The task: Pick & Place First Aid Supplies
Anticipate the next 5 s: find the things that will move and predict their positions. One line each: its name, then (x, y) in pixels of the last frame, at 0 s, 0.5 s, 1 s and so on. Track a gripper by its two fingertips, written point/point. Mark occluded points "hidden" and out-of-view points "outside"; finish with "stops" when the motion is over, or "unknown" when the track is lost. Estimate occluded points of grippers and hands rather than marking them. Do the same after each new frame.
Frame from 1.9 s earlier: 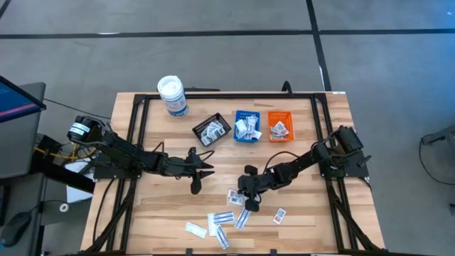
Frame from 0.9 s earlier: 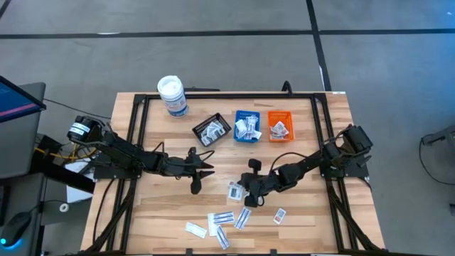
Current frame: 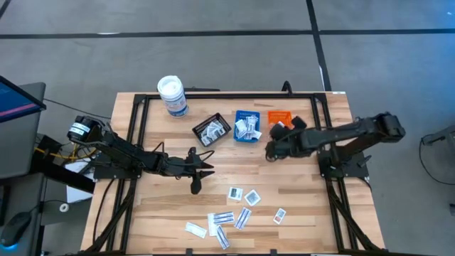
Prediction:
square white and blue wipe packet: (235, 193) (235, 193) (235, 193) (235, 193) (235, 193) (237, 191) (237, 179) (217, 142) (207, 134) stops
left gripper: (214, 167)/(215, 172) (214, 167)/(215, 172) (215, 176)/(215, 181) (226, 181)/(225, 187) (235, 186)/(234, 192) (236, 186)/(236, 188) (235, 174)/(235, 175) (215, 139)/(215, 140) (203, 130)/(205, 132) (205, 131)/(208, 135) (210, 151)/(212, 157)
right gripper: (272, 132)/(272, 134) (279, 129)/(278, 132) (274, 131)/(269, 137) (273, 149)/(270, 155) (272, 164)/(270, 169) stops

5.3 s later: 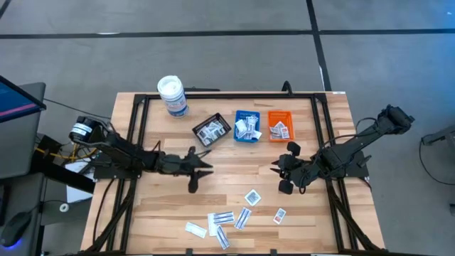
square white and blue wipe packet: (252, 198) (252, 198) (252, 198) (252, 197) (250, 196) (249, 197) (247, 198) (247, 199) (246, 198) (245, 195) (242, 192)
left gripper: (213, 166)/(214, 172) (213, 175)/(213, 181) stops
right gripper: (271, 163)/(269, 169) (269, 165)/(268, 171) (262, 182)/(261, 188) (255, 190)/(254, 197) (252, 191)/(251, 197) (250, 190)/(249, 195) (248, 189)/(247, 195) (247, 190)/(246, 197) (248, 193)/(247, 199) (246, 191)/(246, 195) (243, 188)/(243, 190)

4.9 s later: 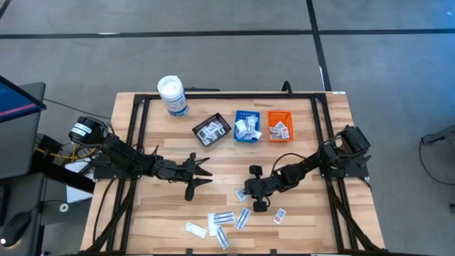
square white and blue wipe packet: (243, 194) (236, 181) (235, 178) (233, 179) (233, 180) stops
left gripper: (213, 175)/(213, 181) (225, 177)/(226, 182) (230, 175)/(232, 180) (231, 175)/(233, 180) (231, 178)/(233, 181) (231, 183)/(233, 186) stops
right gripper: (244, 191)/(244, 193) (238, 177)/(238, 179) (237, 174)/(237, 177) (234, 174)/(234, 178) (234, 176)/(234, 183) (235, 179)/(235, 190) (232, 179)/(232, 186) (233, 181)/(233, 185) (237, 182)/(237, 185) (233, 176)/(233, 185) (233, 179)/(233, 183)

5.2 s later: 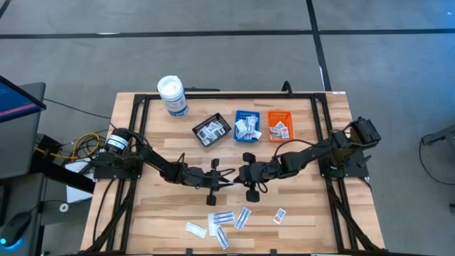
square white and blue wipe packet: (235, 183) (236, 183) (235, 182) (234, 184) (235, 180) (227, 157) (213, 132) stops
left gripper: (232, 181)/(234, 184) (233, 182)/(234, 185) (233, 182)/(235, 184) (232, 183)/(233, 186) (232, 180)/(233, 181) (224, 157)/(225, 159) (212, 131)/(214, 134) (216, 151)/(218, 156) (223, 185)/(223, 192) (222, 193)/(221, 200) (222, 193)/(221, 200)
right gripper: (233, 181)/(233, 183) (234, 178)/(234, 185) (235, 179)/(235, 185) (238, 181)/(239, 184) (240, 181)/(240, 183) (241, 180)/(241, 183) (241, 180)/(241, 183) (241, 181)/(241, 185) (242, 188)/(243, 193) (244, 202)/(245, 208) (242, 205)/(243, 208)

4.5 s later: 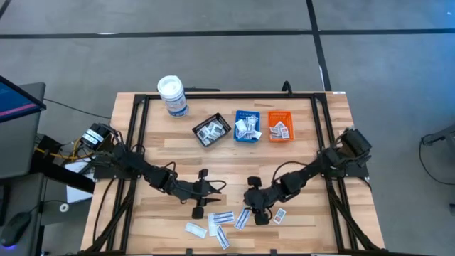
long blue-striped bandage packet: (242, 218) (241, 214) (241, 201) (244, 160) (246, 127) (246, 125) (246, 119) hidden (248, 124) stops
blue plastic basket: (247, 127) (247, 127) (247, 127) (247, 127) (247, 127) (248, 123) (249, 119) stops
right gripper: (244, 202)/(245, 208) (242, 205)/(243, 208) (242, 196)/(243, 198) (246, 158)/(246, 160) (247, 127)/(247, 130) (245, 127)/(245, 129) (242, 121)/(243, 123) (243, 118)/(244, 122) (243, 117)/(243, 123) (246, 134)/(246, 140) (253, 163)/(254, 169)

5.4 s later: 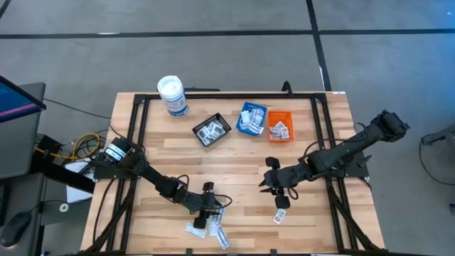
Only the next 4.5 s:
long blue-striped bandage packet: (218, 214) (220, 213) (220, 210) (224, 206) (227, 196) (239, 159) (244, 122) stops
left gripper: (223, 208)/(220, 214) (224, 204)/(223, 207) (224, 200)/(223, 206) (225, 197)/(225, 201) (228, 190)/(227, 192) (239, 157)/(239, 158) (241, 120)/(242, 122) (242, 116)/(243, 119) (241, 121)/(245, 128) (233, 149)/(234, 156)
right gripper: (259, 186)/(259, 191) (257, 186)/(258, 192) (257, 186)/(258, 192) (257, 186)/(258, 192) (257, 186)/(258, 192) (257, 181)/(258, 187) (263, 178)/(263, 184) (260, 171)/(260, 176) (255, 156)/(255, 161) (243, 131)/(242, 136)

